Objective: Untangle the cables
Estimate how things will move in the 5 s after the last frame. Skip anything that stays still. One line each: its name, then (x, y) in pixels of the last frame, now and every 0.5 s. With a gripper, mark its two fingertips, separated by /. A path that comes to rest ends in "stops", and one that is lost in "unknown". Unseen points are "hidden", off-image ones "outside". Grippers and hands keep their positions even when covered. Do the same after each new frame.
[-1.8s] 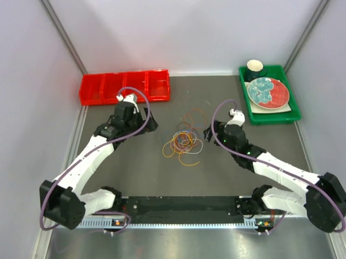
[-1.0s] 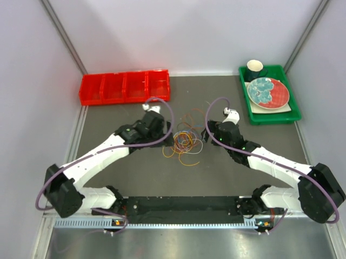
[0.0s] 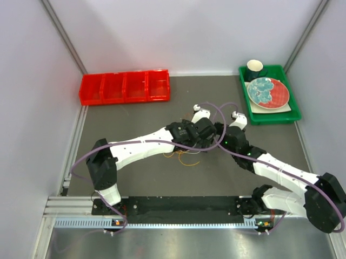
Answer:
blue cable: hidden (186, 136) (186, 136) (186, 135) (187, 128) (188, 117) (180, 107) (167, 115) (158, 137) (153, 149) (153, 148)
robot's left gripper: (186, 139)/(203, 145) (176, 131)/(188, 133) (176, 136)/(184, 137) (171, 130)/(179, 131) (175, 133)/(179, 134) (180, 122)/(180, 122) (168, 57)/(168, 57) (149, 116)/(149, 116) (143, 130)/(143, 130) (142, 139)/(159, 137) (144, 147)/(158, 146)
robot's right gripper: (208, 134)/(225, 137) (206, 134)/(222, 137) (203, 134)/(219, 136) stops

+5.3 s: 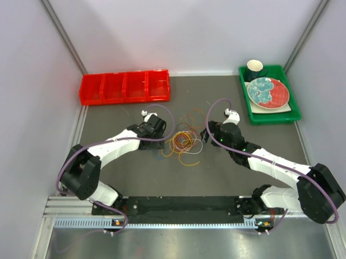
blue cable: (153, 148) (153, 148) (152, 146) (148, 138) (155, 112) (162, 86) (160, 79) (162, 74) (159, 76) (158, 80) (158, 84)
robot's left gripper: (148, 147)/(160, 147) (150, 146)/(161, 148) (155, 145)/(155, 145) (151, 135)/(151, 135) (151, 98)/(151, 98) (154, 72)/(154, 72) (157, 66)/(157, 66) (156, 64)/(156, 64) (154, 62)/(154, 62) (155, 73)/(155, 73) (159, 78)/(159, 78)

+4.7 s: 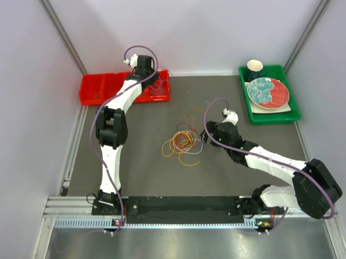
robot's left gripper: (157, 77)/(157, 77) (158, 81)/(158, 81) (149, 83)/(149, 83) (143, 84)/(149, 74) (138, 83)/(146, 75) (151, 109)/(160, 106) (162, 138)/(170, 138) (171, 150)/(178, 150) (174, 147)/(181, 147) (175, 144)/(179, 144) (176, 142)/(176, 142)

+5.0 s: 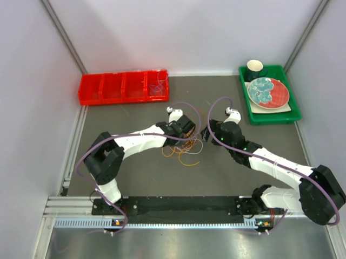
orange cable: (190, 128) (189, 110) (185, 124) (179, 135) (178, 138) (178, 138) (177, 137) (178, 128) (165, 114) (145, 96) (139, 82)
dark brown cable: (186, 135) (189, 137) (188, 137) (188, 137) (188, 137) (188, 137) (188, 137) (187, 136) (183, 135) (180, 137) (179, 139)
robot's left gripper: (176, 142)/(176, 142) (181, 92)/(181, 92) (169, 124)/(169, 124) (154, 140)/(167, 140) (169, 154)/(180, 154) (173, 157)/(181, 158) (176, 155)/(177, 155) (179, 125)/(179, 125) (155, 70)/(155, 70) (131, 35)/(131, 35) (126, 28)/(126, 28)

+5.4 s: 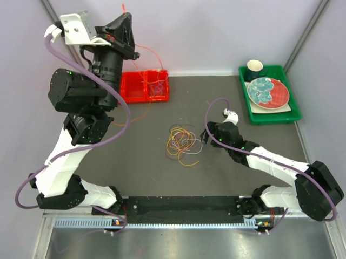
orange cable: (141, 79) (134, 77) (123, 78) (126, 72) (128, 70) (127, 67) (130, 65) (131, 68) (129, 73) (127, 76) (129, 78)
robot's left gripper: (128, 13)/(128, 13) (126, 12)/(126, 12) outside outside outside outside outside outside (117, 9)/(117, 9) (112, 26)/(112, 26) (120, 37)/(120, 37)

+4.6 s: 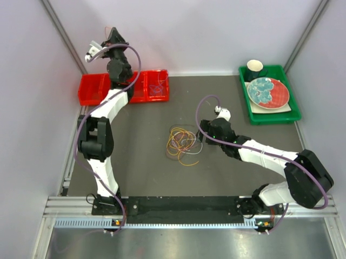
orange cable: (126, 77) (130, 79) (133, 81) (135, 83) (136, 85) (136, 86) hidden hidden hidden hidden hidden
robot's left gripper: (114, 29)/(114, 29) (121, 37)/(121, 37) (126, 47)/(126, 47) (128, 53)/(132, 50) (129, 59)/(142, 50) (136, 70)/(146, 65) (142, 85)/(147, 82) (142, 83)/(151, 80) (145, 83)/(150, 82) (143, 82)/(145, 81) (138, 85)/(138, 85)

